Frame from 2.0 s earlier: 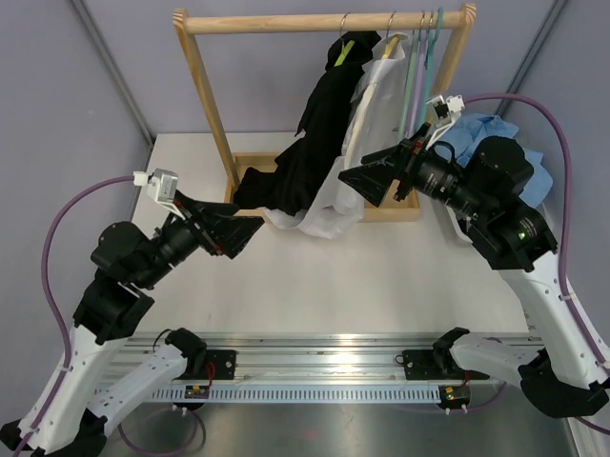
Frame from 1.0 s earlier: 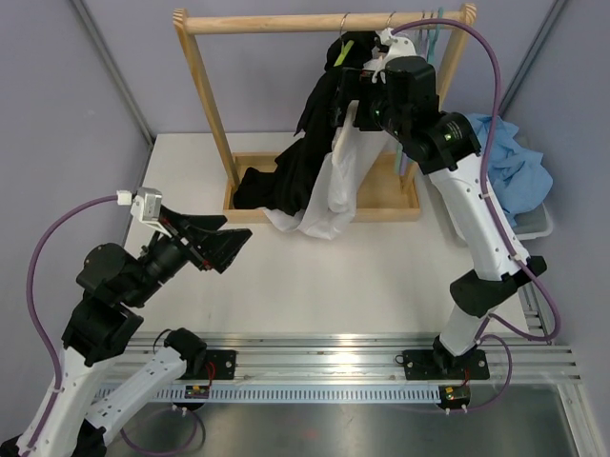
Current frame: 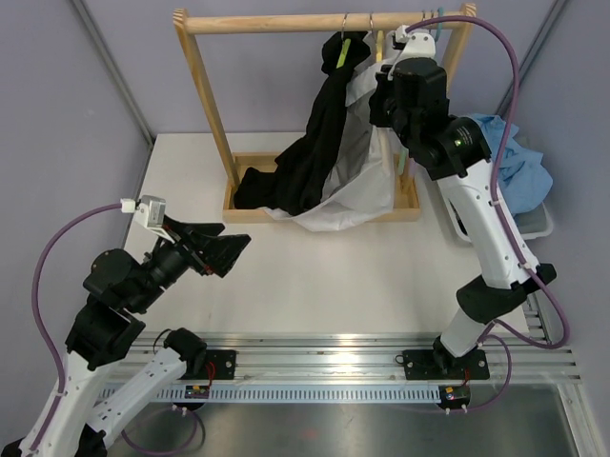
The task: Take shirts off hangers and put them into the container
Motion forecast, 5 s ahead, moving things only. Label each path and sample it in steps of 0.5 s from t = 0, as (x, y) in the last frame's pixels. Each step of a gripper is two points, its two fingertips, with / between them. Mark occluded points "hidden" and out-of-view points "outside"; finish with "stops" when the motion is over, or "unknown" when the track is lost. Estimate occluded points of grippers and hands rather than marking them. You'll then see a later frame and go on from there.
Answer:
white shirt: (356, 155) (372, 155) (384, 164) (389, 233) (386, 266) (378, 273) (370, 279) stops
yellow hanger: (383, 97) (400, 99) (400, 105) (395, 205) (389, 248) (383, 248) stops
black shirt: (309, 141) (312, 141) (314, 141) (320, 135) (323, 133) stops
robot's left gripper: (224, 225)/(249, 235) (226, 226)/(251, 236) (224, 226)/(249, 236) (240, 221)/(260, 232) (333, 244)/(352, 270) (340, 237)/(373, 263) (323, 220)/(360, 241) (314, 217)/(349, 240) (333, 214)/(366, 233) (349, 207)/(368, 216) (361, 212)/(362, 212)
robot's right gripper: (375, 100)/(379, 100) (400, 102)/(404, 102) (397, 114)/(401, 114) (402, 236)/(405, 235) (383, 262)/(385, 261) (382, 257)/(383, 255) (384, 258)/(385, 257) (384, 259)/(385, 258) (382, 259)/(383, 257) stops

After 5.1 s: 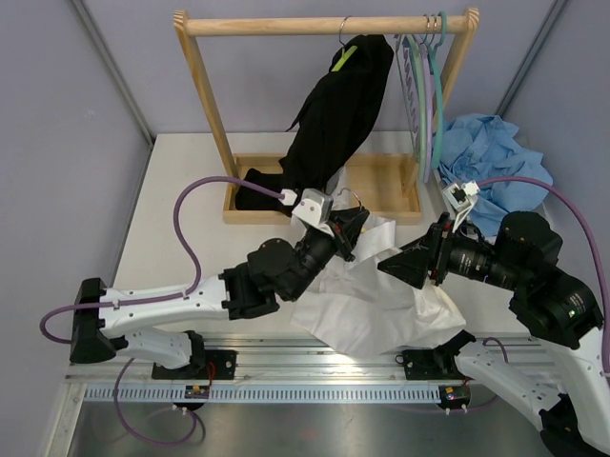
white shirt: (368, 283) (367, 269) (366, 256) (363, 237) (360, 216) (360, 227) (362, 241) (362, 244) (362, 236) (358, 229) (346, 241)
yellow hanger: (379, 248) (377, 215) (379, 194) (368, 171) (352, 148) (352, 160) (354, 176) (342, 176) (317, 160) (289, 162) (291, 177)
black shirt: (324, 131) (324, 131) (324, 130) (319, 128) (311, 126) (316, 125) (323, 124) (321, 123) (312, 122) (307, 124) (312, 125)
robot's left gripper: (364, 207)/(365, 208) (357, 162)/(358, 162) (366, 141)/(367, 141) (381, 134)/(382, 135) (321, 94)/(322, 94) (332, 131)/(333, 131) (338, 140)/(339, 140) (326, 126)/(327, 126) (283, 104)/(284, 105) (244, 106)/(245, 106) (237, 128)/(238, 128)
robot's right gripper: (378, 263)/(389, 253) (390, 266)/(404, 254) (392, 258)/(407, 247) (397, 254)/(416, 244) (414, 292)/(440, 288) (424, 288)/(453, 280) (412, 278)/(436, 270) (431, 273)/(431, 273) (457, 247)/(457, 247) (465, 230)/(465, 230) (441, 249)/(441, 249)

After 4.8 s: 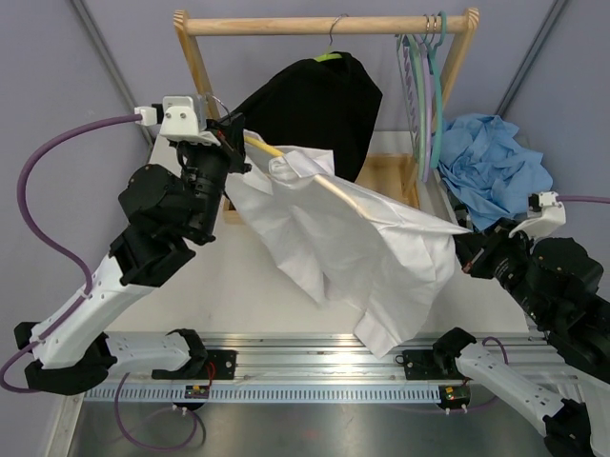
white shirt: (351, 232) (341, 250) (347, 256) (353, 262) (347, 252) (340, 242) (336, 238) (336, 255) (343, 267) (349, 274) (350, 275)
yellow hanger: (279, 165) (305, 191) (321, 199) (338, 207) (327, 189) (315, 170) (306, 163) (309, 187) (324, 204) (339, 219) (341, 220)
black shirt: (307, 124) (317, 126) (317, 127) (317, 128) (314, 126) (310, 124) (307, 124) (315, 125) (321, 126) stops
robot's left gripper: (232, 112)/(233, 112) (269, 151)/(271, 151) (312, 178)/(313, 178) (311, 164)/(312, 164) (294, 133)/(296, 133) (272, 114)/(273, 114) (260, 116)/(261, 115) (263, 144)/(264, 143) (294, 176)/(296, 176) (317, 187)/(318, 187) (312, 173)/(313, 173)
robot's right gripper: (455, 235)/(455, 235) (416, 278)/(428, 272) (410, 289)/(431, 273) (401, 281)/(406, 277) (409, 276)/(409, 276) (414, 274)/(414, 274) (415, 274)/(415, 274) (410, 294)/(428, 283) (406, 291)/(423, 279) (402, 287)/(413, 278) (405, 283)/(410, 280)

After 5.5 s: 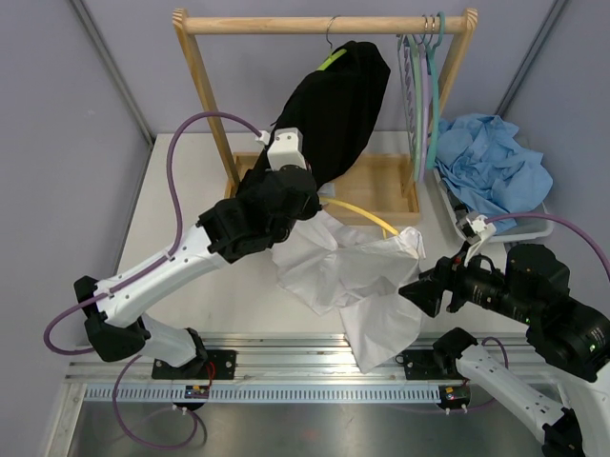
white shirt: (350, 273) (349, 269) (349, 267) (351, 280) (351, 287) (353, 292) stops
yellow hanger: (338, 216) (347, 197) (349, 187) (328, 220) (340, 250) (344, 267) (347, 276) (333, 267) (331, 257) (357, 264) (373, 260)
robot's left gripper: (311, 184)/(312, 184) (309, 181)/(310, 181) (323, 148)/(324, 148) (316, 177)/(316, 177) (349, 223)/(350, 223) (356, 231)/(357, 231) (371, 239)/(372, 238) (359, 209)/(359, 209) (334, 184)/(334, 184) (367, 221)/(368, 222) (388, 209)/(389, 210)
robot's right gripper: (400, 288)/(419, 274) (407, 277)/(407, 277) (419, 287)/(419, 287) (404, 300)/(422, 289) (404, 289)/(428, 274) (399, 282)/(423, 269) (383, 277)/(395, 270) (387, 271)/(387, 271) (388, 264)/(414, 259) (416, 236)/(440, 226) (388, 252)/(407, 244)

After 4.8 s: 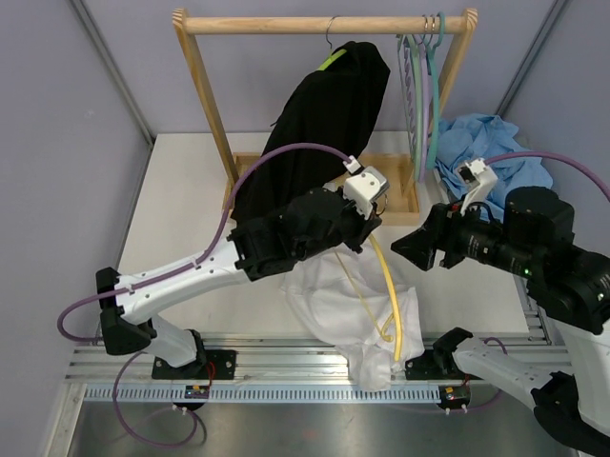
yellow hanger: (367, 267) (377, 253) (381, 250) (387, 228) (395, 180) (401, 135) (400, 107) (387, 91) (379, 90) (384, 95) (381, 98)
robot's left gripper: (378, 218)/(379, 219) (393, 204)/(394, 205) (381, 190)/(404, 211) (337, 186)/(377, 215) (240, 197)/(282, 212) (243, 217)/(283, 232) (244, 226)/(282, 240) (243, 226)/(282, 240) (237, 227)/(274, 239) stops
robot's right gripper: (393, 243)/(414, 235) (393, 257)/(399, 255) (398, 256)/(398, 256) (408, 246)/(408, 246) (407, 198)/(408, 198) (411, 154)/(411, 154) (397, 128)/(397, 128) (394, 101)/(395, 101) (383, 93)/(383, 93) (375, 113)/(410, 112) (379, 217)/(415, 210)

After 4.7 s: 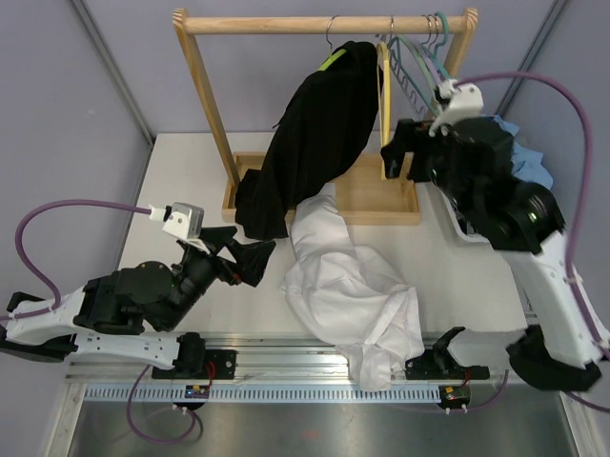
white shirt: (353, 296) (352, 295) (343, 289) (335, 283) (392, 252) (454, 219) (508, 182) (485, 170) (476, 163) (478, 162) (483, 170)
robot's left gripper: (237, 228)/(274, 241) (236, 232)/(274, 244) (236, 236)/(273, 247) (231, 238)/(267, 247) (233, 239)/(269, 249) (236, 239)/(274, 250) (237, 238)/(275, 250) (227, 235)/(263, 246) (226, 237)/(262, 247) stops
robot's right gripper: (386, 149)/(424, 146) (356, 270)/(389, 261) (341, 303)/(373, 297) (341, 289)/(341, 289) (409, 259)/(409, 259) (477, 215)/(477, 215) (540, 156)/(540, 156) (536, 90)/(536, 90) (479, 183)/(479, 183) (481, 178)/(482, 178) (473, 164)/(497, 184)

